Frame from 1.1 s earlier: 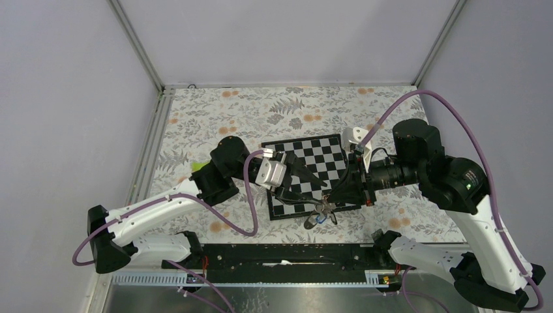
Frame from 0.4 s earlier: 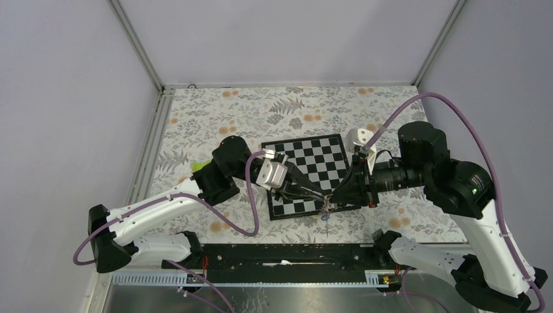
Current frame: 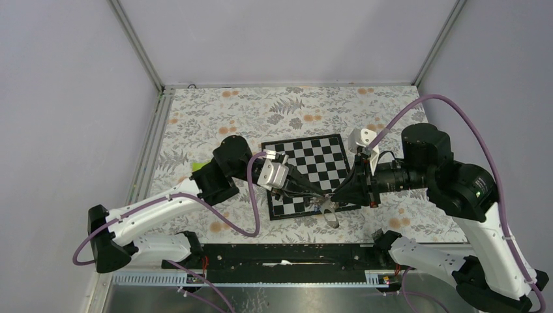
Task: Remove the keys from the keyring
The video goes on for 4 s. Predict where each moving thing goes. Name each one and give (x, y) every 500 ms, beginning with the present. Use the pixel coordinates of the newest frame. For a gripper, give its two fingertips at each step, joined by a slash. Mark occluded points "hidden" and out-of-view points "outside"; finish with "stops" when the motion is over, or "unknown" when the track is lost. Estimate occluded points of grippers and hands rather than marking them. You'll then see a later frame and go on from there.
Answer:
large metal keyring with blue tag: (327, 212) (323, 211) (320, 209) (309, 200) (302, 198) (293, 200) (281, 203) (259, 220) (259, 220)
key with black tag: (334, 199) (334, 197) (331, 195) hidden hidden hidden (316, 188) stops
robot's left gripper: (325, 195)/(325, 195) (321, 193)/(321, 193) (317, 191)/(317, 191) (307, 183)/(307, 184) (298, 187)/(298, 188) (289, 191)/(290, 191) (280, 183)/(280, 183) (264, 195)/(271, 198) (256, 167)/(279, 172)
robot's right gripper: (332, 197)/(332, 197) (333, 197)/(333, 197) (330, 193)/(330, 193) (335, 162)/(335, 162) (329, 174)/(329, 174) (319, 184)/(323, 184) (319, 180)/(335, 180) (322, 176)/(346, 176) (323, 170)/(347, 170)

